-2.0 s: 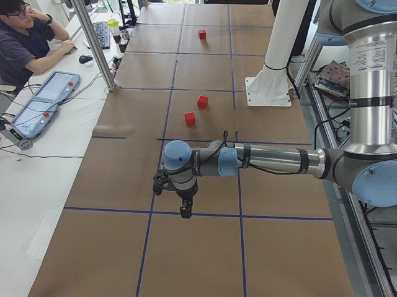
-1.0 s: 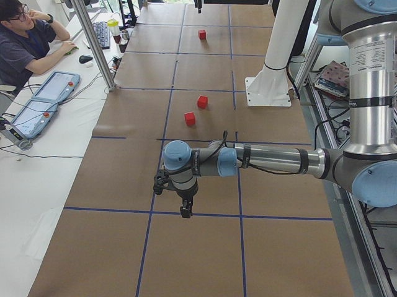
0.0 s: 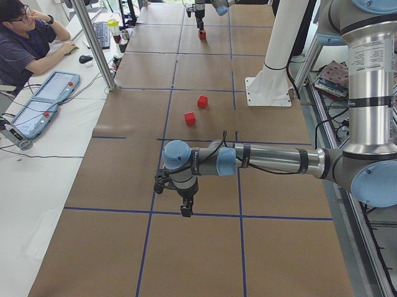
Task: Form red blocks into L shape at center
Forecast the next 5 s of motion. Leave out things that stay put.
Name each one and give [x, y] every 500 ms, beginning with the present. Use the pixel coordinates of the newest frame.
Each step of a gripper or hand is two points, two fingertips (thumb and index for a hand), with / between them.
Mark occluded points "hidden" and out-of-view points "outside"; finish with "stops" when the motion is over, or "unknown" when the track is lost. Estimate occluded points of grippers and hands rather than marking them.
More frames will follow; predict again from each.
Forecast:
red cube: [202, 35] [201, 34] [201, 34] [200, 44] [200, 60] [199, 76] [201, 84] [202, 86] stops
hand on the left: [30, 15]/[27, 11] [29, 17]/[26, 13] [29, 18]/[25, 14] [29, 20]/[25, 15] [29, 23]/[24, 16] [29, 25]/[24, 16] stops
robot's right gripper: [202, 35]/[199, 29] [204, 38]/[201, 32] [203, 38]/[201, 34] [194, 42]/[194, 39] [192, 61]/[193, 57] [196, 82]/[197, 78] [200, 89]/[201, 84] [202, 91]/[203, 86] [203, 92]/[204, 85] [203, 92]/[204, 85] [196, 86]/[197, 77]

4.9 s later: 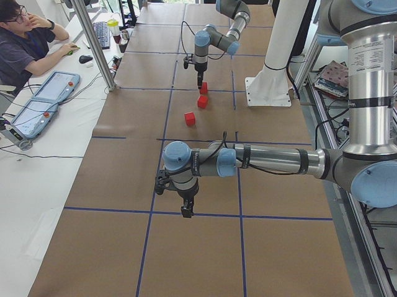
robot's left gripper: [191, 213]/[195, 192] [184, 201]/[190, 181] [162, 169]/[172, 152] [169, 135]/[177, 120] [191, 109]/[197, 97] [196, 102]/[201, 91] [197, 105]/[202, 95] [199, 106]/[203, 95] [203, 107]/[206, 97] [201, 106]/[204, 97] [200, 107]/[202, 99]
robot's right gripper: [199, 89]/[200, 80] [185, 73]/[186, 65] [174, 52]/[173, 44] [177, 28]/[174, 22] [198, 10]/[195, 4] [210, 1]/outside stops

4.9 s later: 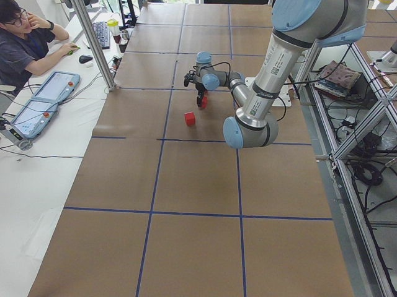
red cube: [202, 102] [199, 100] [195, 97] [196, 94] [196, 90] [196, 87] stops
hand on the left: [29, 27]/[24, 17] [30, 27]/[26, 15] [32, 26]/[28, 13] [31, 26]/[28, 14] [31, 26]/[28, 15] [31, 27]/[27, 15] [32, 29]/[28, 20] [33, 32]/[29, 25] stops
robot's left gripper: [200, 106]/[202, 98] [199, 106]/[201, 99] [193, 102]/[194, 96] [187, 94]/[188, 88] [191, 91]/[192, 86] [194, 91]/[194, 86] stops

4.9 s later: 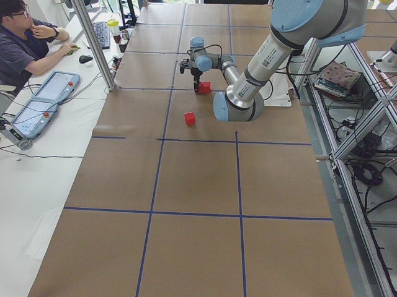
robot's left gripper: [197, 92]/[197, 87] [197, 92]/[197, 87] [197, 92]/[197, 87] [197, 92]/[198, 87] [197, 92]/[198, 87] [197, 92]/[198, 86] [197, 92]/[198, 85] [191, 86]/[193, 77] [184, 91]/[189, 81] [182, 102]/[192, 93] [183, 106]/[191, 96]

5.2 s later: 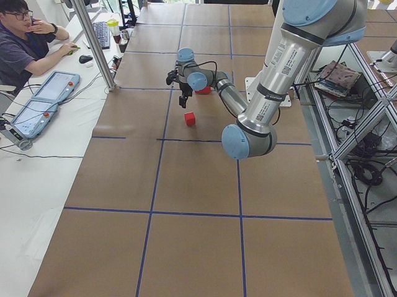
red cube: [190, 119] [190, 119] [190, 119] [190, 119] [190, 118] [189, 117] [188, 116] [187, 113] [187, 104] [187, 95] [192, 93]
robot's left gripper: [185, 108]/[190, 98] [190, 114]/[189, 103] [190, 117]/[188, 106] [191, 120]/[189, 110] [193, 123]/[190, 114] [192, 123]/[190, 116] [191, 123]/[189, 117] [189, 116]/[186, 110] [187, 105]/[181, 100] [192, 98]/[184, 95] [196, 94]/[188, 92]

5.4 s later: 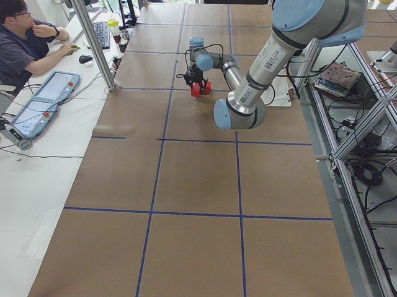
robot's left gripper: [200, 93]/[192, 91] [201, 93]/[193, 92] [201, 94]/[194, 93] [201, 94]/[194, 93] [201, 94]/[194, 93] [202, 94]/[194, 93] [203, 95]/[192, 92] [205, 89]/[193, 85] [204, 92]/[193, 86] [191, 112]/[185, 102] [174, 143]/[176, 130]

